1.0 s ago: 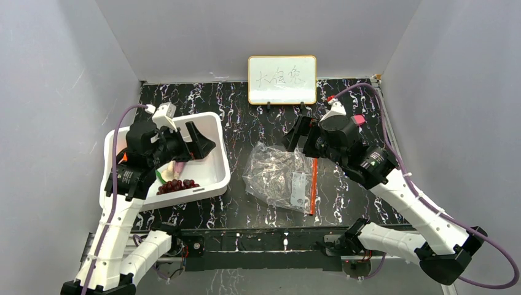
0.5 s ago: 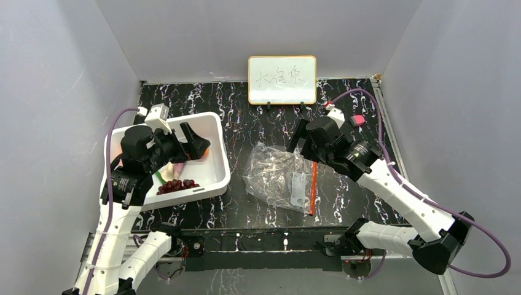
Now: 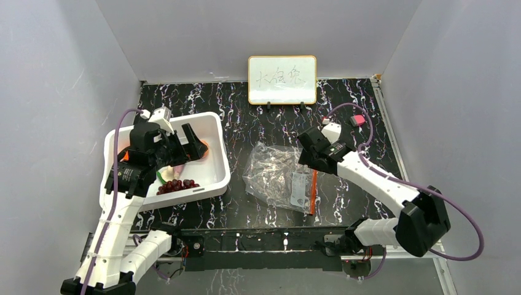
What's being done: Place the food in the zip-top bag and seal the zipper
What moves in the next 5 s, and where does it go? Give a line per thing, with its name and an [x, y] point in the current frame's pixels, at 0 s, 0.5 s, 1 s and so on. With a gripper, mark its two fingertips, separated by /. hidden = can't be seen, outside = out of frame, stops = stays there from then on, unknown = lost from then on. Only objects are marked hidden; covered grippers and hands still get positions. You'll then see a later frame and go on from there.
clear zip-top bag with orange zipper: [280, 178] [280, 178] [279, 178] [276, 175] [267, 170] [274, 161] [270, 157] [265, 158] [260, 159] stops
robot's left gripper: [184, 152]/[206, 147] [184, 153]/[207, 146] [186, 149]/[208, 145] [199, 150]/[215, 148] [207, 143]/[221, 142] [217, 141]/[227, 140] [232, 145]/[241, 144] [247, 147]/[257, 147] [258, 150]/[267, 150] [264, 150]/[265, 150] [263, 150]/[263, 150]
robot's right gripper: [308, 161]/[322, 165] [314, 170]/[321, 173] [315, 173]/[317, 173] [308, 166]/[308, 166] [294, 153]/[294, 153] [287, 138]/[287, 138] [282, 132]/[282, 132] [274, 133]/[274, 133] [263, 135]/[263, 135] [259, 136]/[259, 136] [265, 125]/[272, 130]

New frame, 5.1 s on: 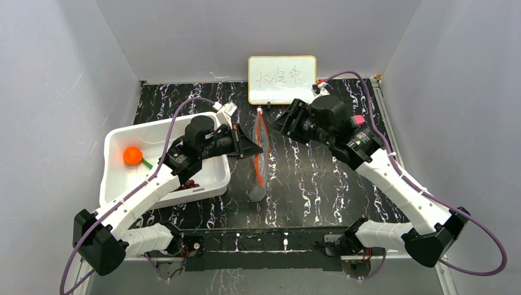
clear zip-top bag with orange zipper: [260, 155] [259, 155] [272, 151] [281, 146] [281, 145] [278, 145] [280, 143] [289, 145] [301, 147] [305, 151] [304, 156]
robot's left gripper: [263, 150]/[263, 150] [263, 151]/[263, 151] [255, 147]/[255, 147] [256, 144]/[265, 143] [262, 135]/[276, 138] [267, 134]/[272, 135] [254, 136]/[254, 136] [249, 142]/[267, 143] [240, 138]/[261, 140] [228, 142]/[250, 144] [193, 137]/[215, 132]
robot's right gripper: [271, 127]/[280, 131] [266, 137]/[275, 140] [298, 130]/[298, 130] [297, 131]/[297, 131] [287, 129]/[287, 129] [282, 127]/[282, 127] [303, 124]/[303, 124] [298, 131]/[298, 131] [313, 132]/[313, 132] [316, 135]/[316, 135] [306, 144]/[306, 144]

